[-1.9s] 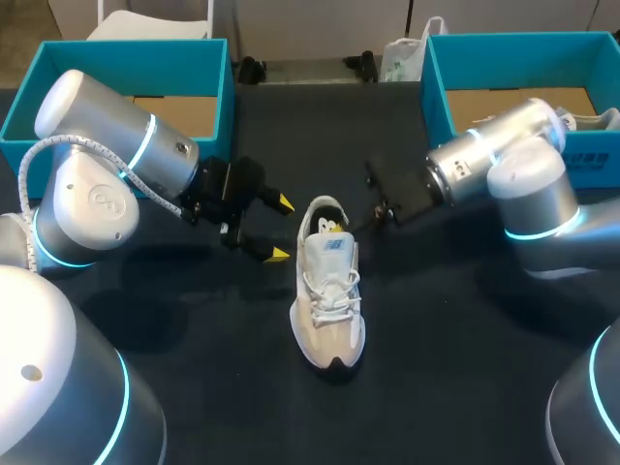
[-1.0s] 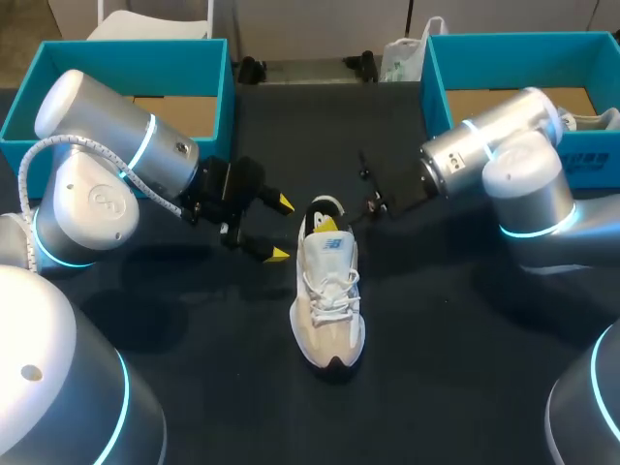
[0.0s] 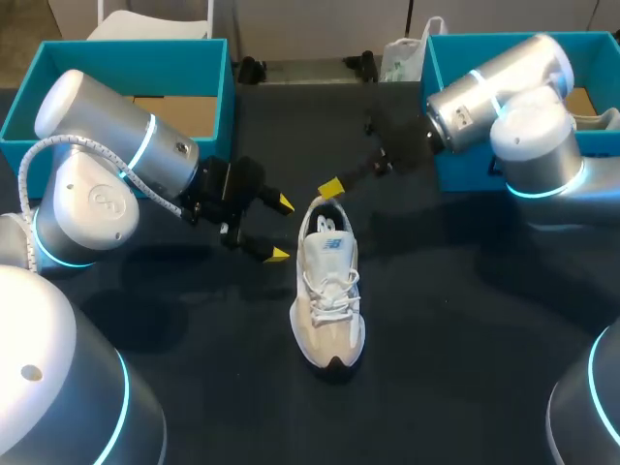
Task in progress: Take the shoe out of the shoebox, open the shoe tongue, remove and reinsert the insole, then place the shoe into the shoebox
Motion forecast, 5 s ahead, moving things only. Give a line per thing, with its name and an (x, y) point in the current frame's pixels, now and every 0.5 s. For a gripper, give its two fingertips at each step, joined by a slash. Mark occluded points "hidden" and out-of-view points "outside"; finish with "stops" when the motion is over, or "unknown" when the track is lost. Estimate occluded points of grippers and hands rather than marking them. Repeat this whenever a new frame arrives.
robot's left gripper: (289, 215)/(285, 256) (289, 215)/(285, 256) (289, 215)/(285, 256) (289, 215)/(285, 256) (289, 215)/(285, 256) (271, 201)/(266, 243) (251, 182)/(245, 224) (240, 173)/(234, 215) stops
robot's right gripper: (322, 196)/(324, 194) (336, 166)/(338, 164) (343, 157)/(343, 157) (346, 157)/(346, 157) (345, 155)/(345, 155) (346, 169)/(346, 169) (330, 189)/(330, 189) (322, 221)/(322, 221) (327, 241)/(327, 241) (329, 255)/(329, 255) (337, 235)/(337, 235)

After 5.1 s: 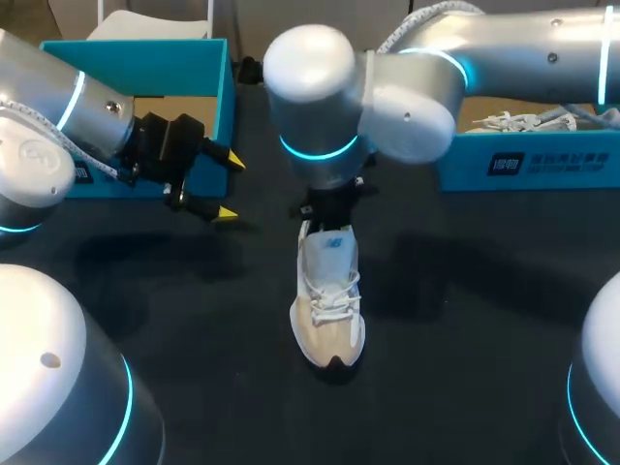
robot's right gripper: (339, 232)/(339, 232) (331, 245)/(331, 245) (337, 240)/(337, 240) (340, 248)/(340, 248) (332, 250)/(332, 250) (327, 249)/(327, 249) (327, 243)/(327, 243) (334, 234)/(334, 234) (324, 244)/(324, 244) (326, 241)/(326, 241) (327, 237)/(327, 237)

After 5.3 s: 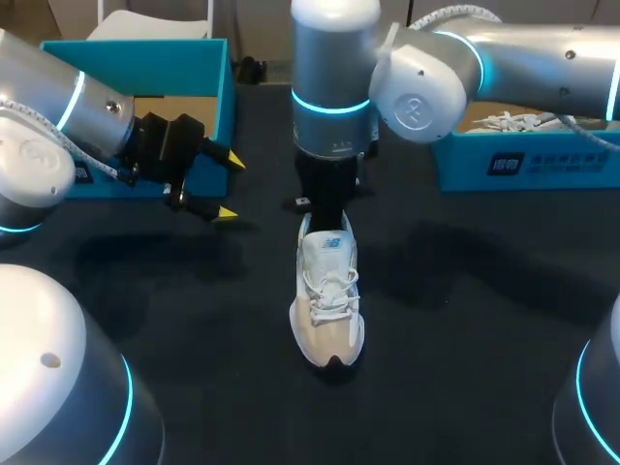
robot's right gripper: (324, 247)/(324, 247) (308, 261)/(334, 257) (297, 264)/(346, 257) (293, 256)/(343, 249) (306, 252)/(360, 244) (311, 260)/(345, 256) (323, 261)/(341, 258) (323, 248)/(341, 245) (324, 250)/(340, 246) (333, 216)/(352, 202) (330, 206)/(346, 168)

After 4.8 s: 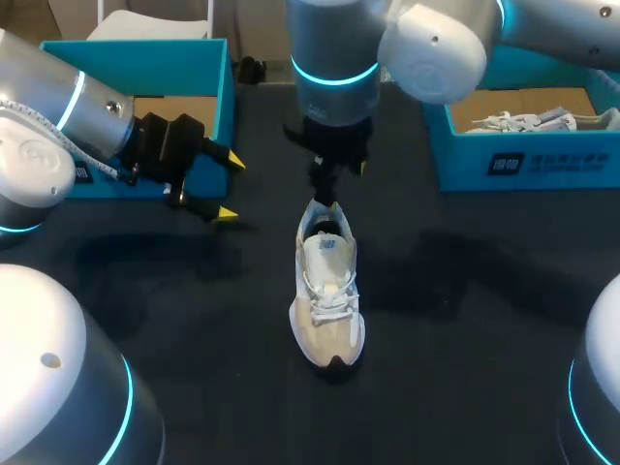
white and beige sneaker: (327, 285) (327, 285) (327, 285) (327, 285) (334, 268) (344, 241) (379, 188) (396, 159) (410, 152) (441, 140) (475, 125)
robot's right gripper: (332, 206)/(354, 175) (322, 215)/(330, 178) (325, 226)/(327, 188) (325, 221)/(325, 204) (323, 212)/(323, 207) (331, 179)/(330, 174) (362, 121)/(361, 117) (381, 90)/(380, 85) (380, 91)/(380, 86) (393, 81)/(393, 77) (450, 58)/(449, 54)

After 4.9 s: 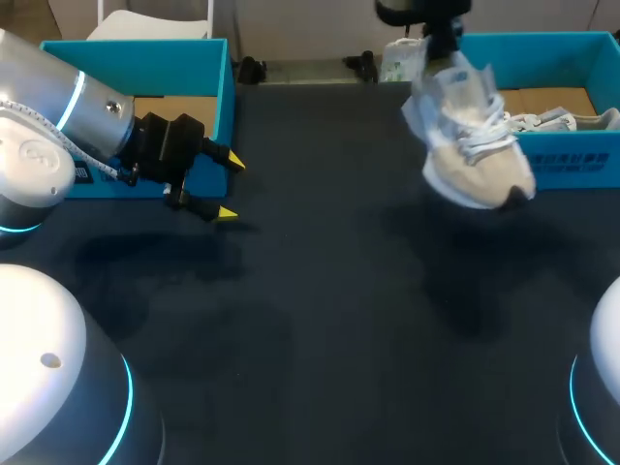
white and beige sneaker: (465, 130) (517, 104) (544, 91) (577, 77) (607, 59) (615, 46) (617, 44) (613, 42) (596, 37) (576, 31) (556, 24)
robot's right gripper: (438, 64)/(437, 59) (482, 44)/(480, 40) (513, 31)/(512, 27) (557, 15)/(556, 11) outside outside outside outside outside outside outside

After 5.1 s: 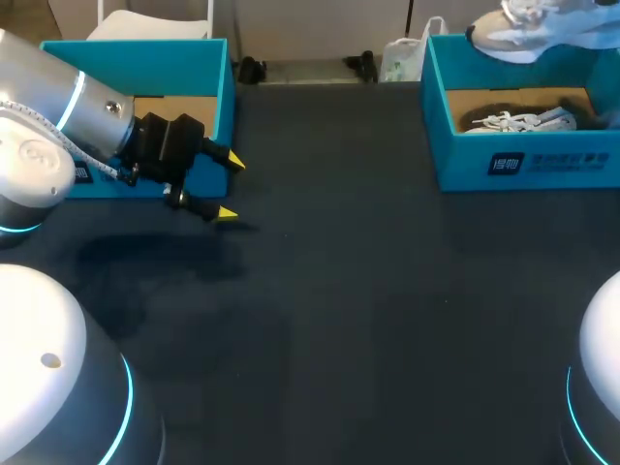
white and beige sneaker: (552, 23) (551, 25) (543, 35) (538, 45) (533, 55) (527, 72) (524, 84) (522, 90) stops
robot's right gripper: outside outside outside (616, 25)/outside (609, 39)/(614, 37) (601, 57)/(606, 56) (593, 71)/(598, 70) (591, 83)/(596, 82) (584, 86)/(599, 83) (575, 79)/(607, 72) (560, 66)/(605, 59)

